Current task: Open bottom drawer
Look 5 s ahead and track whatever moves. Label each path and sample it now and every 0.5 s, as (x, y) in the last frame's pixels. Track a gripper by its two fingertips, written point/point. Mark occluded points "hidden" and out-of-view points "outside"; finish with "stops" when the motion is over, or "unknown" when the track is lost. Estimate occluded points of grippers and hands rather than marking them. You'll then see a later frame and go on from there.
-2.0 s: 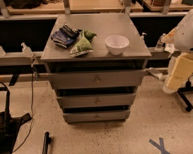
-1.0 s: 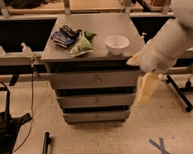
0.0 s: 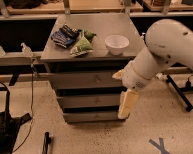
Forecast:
robot gripper with yellow fingers: (112, 77)/(121, 118) (112, 95)/(117, 131) (112, 100)/(112, 133) (111, 101)/(111, 134) (112, 103)/(109, 134) (108, 110)/(107, 139) (107, 112)/(105, 141) (108, 113)/(107, 139) (112, 113)/(111, 138) (112, 112)/(111, 136) (112, 111)/(111, 134)

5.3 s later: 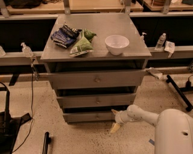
robot gripper with yellow fingers: (112, 110)/(111, 133) (113, 109)/(113, 131) (114, 107)/(113, 129) (113, 107)/(113, 126) (113, 109)/(112, 122) (112, 112)/(112, 118) (111, 112)/(111, 117) (111, 112)/(111, 117) (111, 112)/(111, 117) (112, 111)/(111, 123) (112, 110)/(111, 127)

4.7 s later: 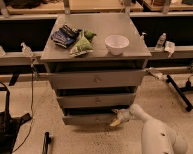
robot gripper with yellow fingers: (112, 110)/(110, 125) (112, 111)/(111, 126) (112, 112)/(111, 123) (112, 113)/(111, 123) (112, 113)/(111, 123) (112, 113)/(111, 123) (112, 113)/(111, 125) (112, 114)/(112, 129) (112, 114)/(112, 127) (112, 114)/(112, 125) (112, 118)/(112, 123)

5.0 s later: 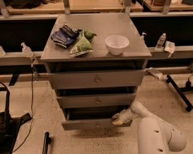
robot gripper with yellow fingers: (112, 118)/(112, 123) (112, 120)/(112, 125) (112, 120)/(112, 125) (112, 116)/(114, 131) (114, 114)/(115, 132) (116, 112)/(117, 130) (116, 114)/(117, 123) (117, 115)/(117, 119) (116, 116)/(116, 118) stops

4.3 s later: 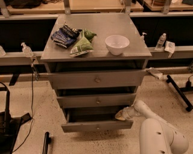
robot gripper with yellow fingers: (115, 116)/(115, 118) (115, 117)/(115, 118) (115, 118)/(115, 119) (114, 118)/(115, 120) (113, 119)/(114, 121) stops

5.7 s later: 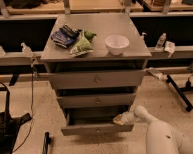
gray drawer with round knob: (97, 121) (97, 121) (98, 123) (98, 125) stops
robot gripper with yellow fingers: (113, 120)/(113, 122) (114, 118)/(113, 122) (115, 115)/(113, 126) (116, 113)/(113, 130) (113, 118)/(113, 125) (112, 122)/(112, 124) (111, 125)/(112, 127) (113, 128)/(113, 130) (113, 130)/(114, 131) stops

